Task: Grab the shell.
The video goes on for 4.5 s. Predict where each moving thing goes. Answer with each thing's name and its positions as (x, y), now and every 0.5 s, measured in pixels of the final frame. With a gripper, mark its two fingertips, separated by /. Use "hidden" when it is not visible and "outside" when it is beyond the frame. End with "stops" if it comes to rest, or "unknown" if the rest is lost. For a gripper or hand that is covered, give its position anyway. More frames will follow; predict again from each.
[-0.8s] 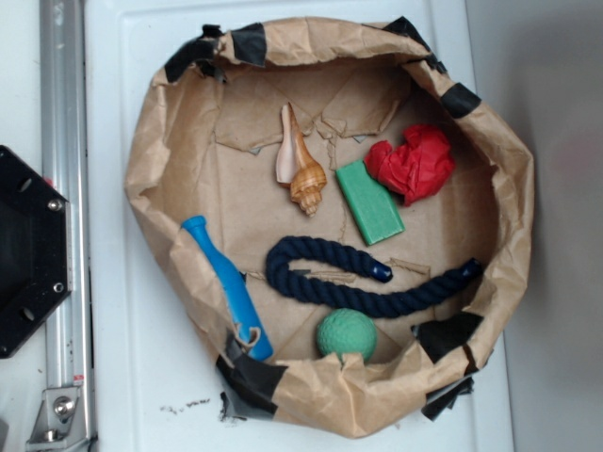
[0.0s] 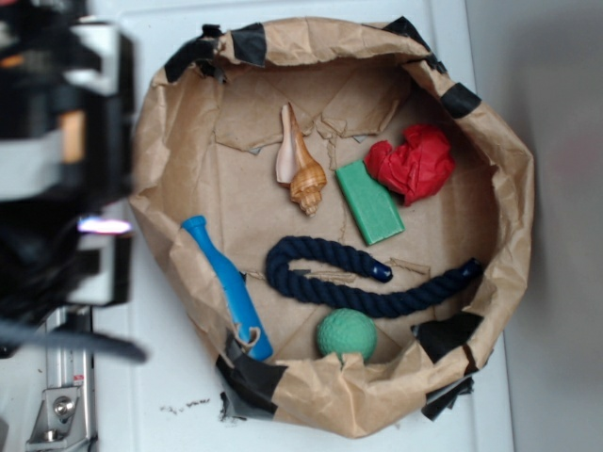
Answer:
orange spiral seashell: (300, 164) (300, 164) hidden (301, 164) (305, 162) (304, 161) (301, 165) (302, 158) (320, 104) hidden
black robot gripper: (102, 47)/(102, 264) (256, 98)/(227, 205) (309, 137)/(279, 215) (306, 148)/(295, 221) (306, 132)/(271, 196) (307, 132)/(280, 190) (299, 142)/(279, 189) (296, 140)/(281, 178) (313, 87)/(298, 128) (356, 24)/(343, 75)

